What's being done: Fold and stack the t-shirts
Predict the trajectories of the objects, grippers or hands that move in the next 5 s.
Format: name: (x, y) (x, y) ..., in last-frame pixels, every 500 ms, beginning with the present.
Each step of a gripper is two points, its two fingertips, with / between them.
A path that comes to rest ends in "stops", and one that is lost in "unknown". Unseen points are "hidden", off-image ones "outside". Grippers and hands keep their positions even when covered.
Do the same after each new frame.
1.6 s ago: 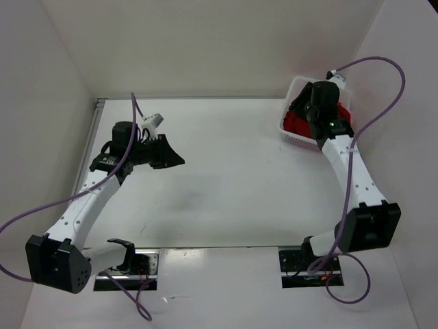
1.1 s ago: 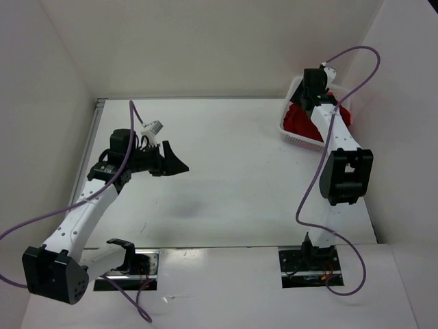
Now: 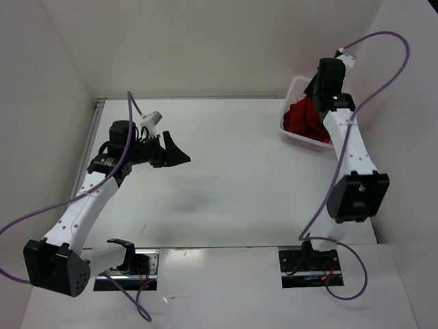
dark red t-shirt: (315, 119) (291, 140) (264, 165) (241, 186) (241, 186) (221, 139) (216, 147) (213, 162) (212, 168) stops
robot's left gripper: (179, 159)/(190, 158) (167, 139)/(182, 135) (170, 156)/(185, 151) (198, 193)/(212, 193) (203, 202)/(203, 202) (172, 114)/(172, 114) (154, 100)/(154, 100) (150, 139)/(164, 131) (167, 194)/(175, 190) (158, 202)/(170, 195) (157, 190)/(170, 183)
robot's right gripper: (313, 88)/(313, 88) (310, 28)/(310, 28) (269, 94)/(269, 94) (279, 120)/(279, 120) (279, 124)/(279, 124) (288, 92)/(288, 92) (289, 85)/(289, 85) (250, 109)/(255, 111) (258, 131)/(259, 131) (241, 143)/(248, 143) (220, 125)/(228, 125)

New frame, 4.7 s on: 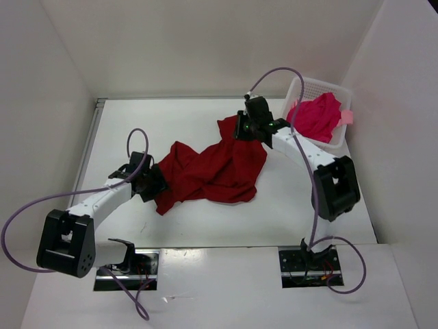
robot's left gripper: (157, 196)/(170, 189) (157, 190)/(169, 183) (161, 191)/(170, 185) (161, 193)/(171, 186) (159, 192)/(169, 186) (154, 185)/(161, 181) (159, 184)/(162, 182) (159, 189)/(164, 186) (162, 185)/(162, 185) (163, 180)/(167, 178) (165, 183)/(167, 182)
robot's right gripper: (233, 136)/(236, 136) (211, 126)/(220, 125) (212, 118)/(220, 118) (216, 124)/(220, 123) (218, 119)/(218, 119) (236, 98)/(236, 98) (250, 124)/(250, 124) (254, 122)/(254, 122) (255, 124)/(255, 124) (260, 117)/(260, 117) (259, 120)/(259, 120)

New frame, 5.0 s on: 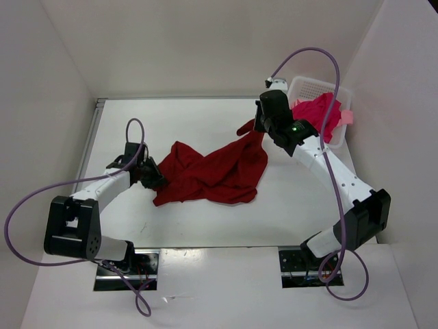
dark red t-shirt: (215, 170) (219, 154) (227, 123) (202, 113) (181, 71) (188, 113) (197, 162) (198, 171) stops
robot's left gripper: (165, 183)/(167, 182) (158, 134)/(158, 134) (101, 74)/(101, 74) (93, 69)/(93, 69) (61, 28)/(61, 28) (114, 153)/(114, 153) (117, 171)/(117, 170) (97, 150)/(110, 138) (121, 154)/(133, 144) (124, 141)/(135, 133) (136, 131)/(136, 131)
robot's right gripper: (259, 120)/(259, 120) (277, 104)/(277, 104) (337, 55)/(337, 55) (250, 43)/(250, 43) (292, 11)/(292, 11) (267, 165)/(267, 165) (257, 186)/(257, 186) (256, 182)/(260, 183) (225, 133)/(232, 133) (219, 127)/(232, 127) (224, 115)/(224, 115)

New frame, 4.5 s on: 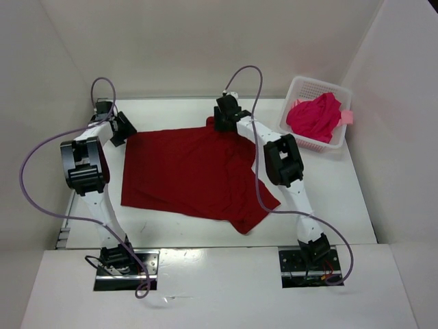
dark red t-shirt: (198, 171) (196, 168) (194, 165) (194, 163) (195, 161) (195, 161) (195, 161) (195, 162) stops
robot's left gripper: (126, 141)/(136, 133) (136, 129)/(136, 129) (130, 118)/(134, 115) (140, 140)/(150, 134) (131, 164)/(143, 158) (132, 162)/(142, 158) (135, 164)/(135, 164) (114, 177)/(126, 167) (121, 165)/(133, 153) (141, 157)/(150, 149) (145, 166)/(155, 159)
robot's right gripper: (218, 127)/(232, 127) (225, 115)/(225, 115) (224, 116)/(239, 117) (232, 122)/(232, 122) (233, 100)/(242, 101) (258, 84)/(263, 85) (257, 148)/(263, 148) (257, 165)/(266, 166) (258, 159)/(258, 159) (230, 153)/(243, 154) (236, 153)/(236, 153)

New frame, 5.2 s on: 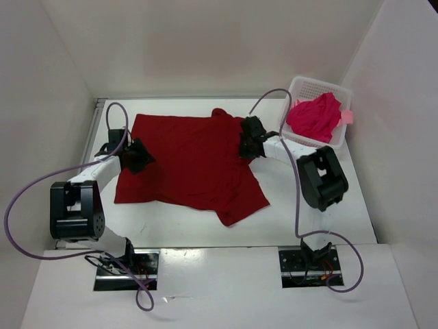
dark red t-shirt: (192, 163) (194, 163) (195, 162) (196, 160) (195, 139) stops
robot's left gripper: (145, 167)/(155, 160) (136, 165)/(145, 157) (166, 157)/(175, 152) (172, 156)/(180, 152) (163, 135)/(174, 127) (128, 142)/(131, 139) (127, 164)/(130, 161) (123, 167)/(126, 163) (123, 162)/(123, 162) (125, 171)/(125, 171) (133, 184)/(133, 184)
robot's right gripper: (243, 156)/(243, 156) (268, 170)/(273, 172) (244, 168)/(244, 168) (228, 155)/(228, 155) (223, 119)/(223, 119) (229, 110)/(232, 110) (249, 149)/(251, 149) (252, 158)/(256, 159) (253, 164)/(259, 165) (261, 162)/(269, 165) (264, 162)/(269, 164)

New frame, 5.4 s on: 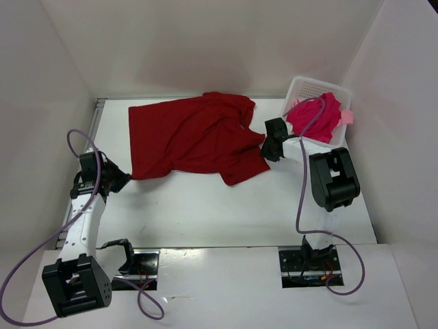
dark red t-shirt: (195, 138) (195, 138) (199, 140) (205, 143) (205, 143) (205, 143) (205, 143) (204, 142) (202, 143) (200, 149) (198, 147)
robot's left gripper: (130, 177)/(130, 177) (129, 176)/(129, 176) (129, 175)/(129, 175) (120, 170)/(120, 170) (119, 172)/(119, 172) (121, 171)/(121, 171) (122, 171)/(122, 171) (118, 167)/(118, 167) (111, 166)/(111, 166) (121, 171)/(121, 171) (125, 173)/(125, 173)
robot's right gripper: (263, 156)/(267, 158) (259, 159)/(261, 160) (268, 161)/(268, 161) (273, 177)/(273, 177) (269, 181)/(275, 185) (273, 182)/(278, 185) (275, 184)/(275, 184) (275, 176)/(275, 176) (285, 175)/(285, 175) (272, 151)/(272, 151) (270, 131)/(270, 131)

